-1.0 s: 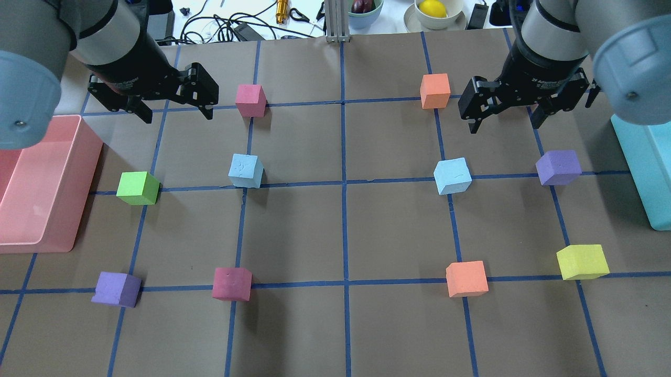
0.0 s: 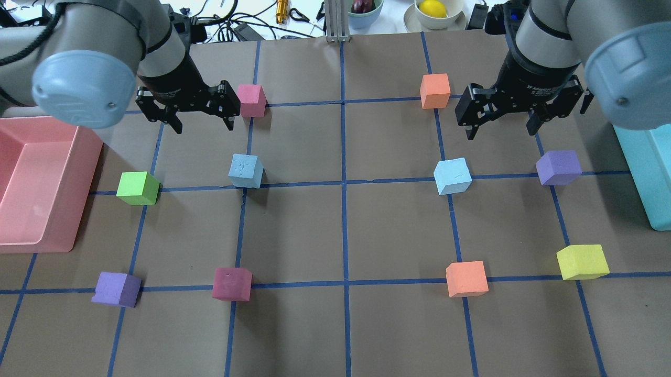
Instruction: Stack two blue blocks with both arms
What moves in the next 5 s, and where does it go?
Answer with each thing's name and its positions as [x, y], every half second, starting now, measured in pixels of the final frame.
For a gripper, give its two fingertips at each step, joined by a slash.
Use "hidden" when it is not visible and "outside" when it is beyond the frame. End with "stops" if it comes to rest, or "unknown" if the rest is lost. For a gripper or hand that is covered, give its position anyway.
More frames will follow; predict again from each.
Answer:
light blue block: [245, 171] [245, 171] [245, 171] [245, 171] [245, 171] [245, 170] [245, 170] [243, 165] [240, 160] stops
light blue block: [453, 176] [453, 176] [453, 176] [453, 176] [453, 176] [453, 177] [453, 178] [419, 189] [383, 200] [355, 213] [348, 226]
robot's left gripper: [184, 131]/[230, 127] [210, 148]/[250, 146] [220, 159]/[257, 156] [223, 166]/[259, 163] [227, 172]/[262, 170] [230, 177]/[263, 174] [237, 171]/[258, 169] [235, 164]/[257, 163] [232, 158]/[254, 157] stops
robot's right gripper: [470, 135]/[527, 131] [469, 145]/[523, 142] [455, 151]/[503, 147] [445, 166]/[487, 160] [439, 179]/[476, 171] [436, 180]/[472, 172] [440, 183]/[467, 178] [430, 181]/[453, 180] [374, 192]/[399, 194] [341, 218]/[366, 219] [337, 231]/[361, 230]

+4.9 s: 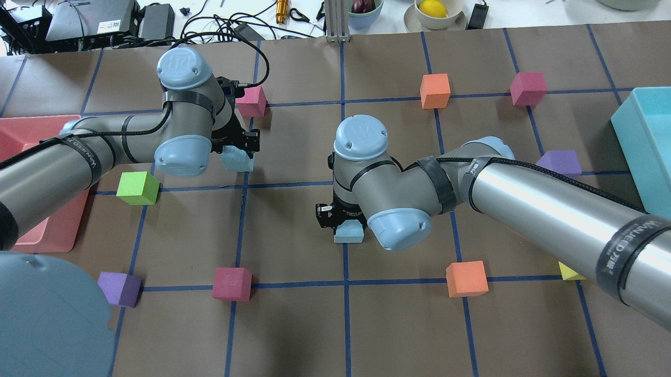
light blue block: [238, 157] [239, 153] [243, 152] [272, 166] [299, 184] [325, 202] [346, 216] stops
robot's left gripper: [230, 156]/[251, 156] [231, 152]/[253, 151] [235, 151]/[258, 151] [264, 165]/[288, 164] [309, 187]/[333, 183] [333, 212]/[356, 209] [334, 215]/[357, 211] [334, 218]/[357, 214] [327, 216]/[367, 208] [292, 184]/[334, 175] [202, 143]/[247, 137]
robot's right gripper: [337, 230]/[361, 230] [337, 231]/[361, 230] [330, 219]/[369, 218] [368, 155]/[410, 159] [421, 124]/[467, 126] [433, 132]/[481, 134] [443, 126]/[493, 127] [450, 131]/[503, 131] [458, 136]/[513, 132] [464, 138]/[521, 133] [480, 131]/[536, 130]

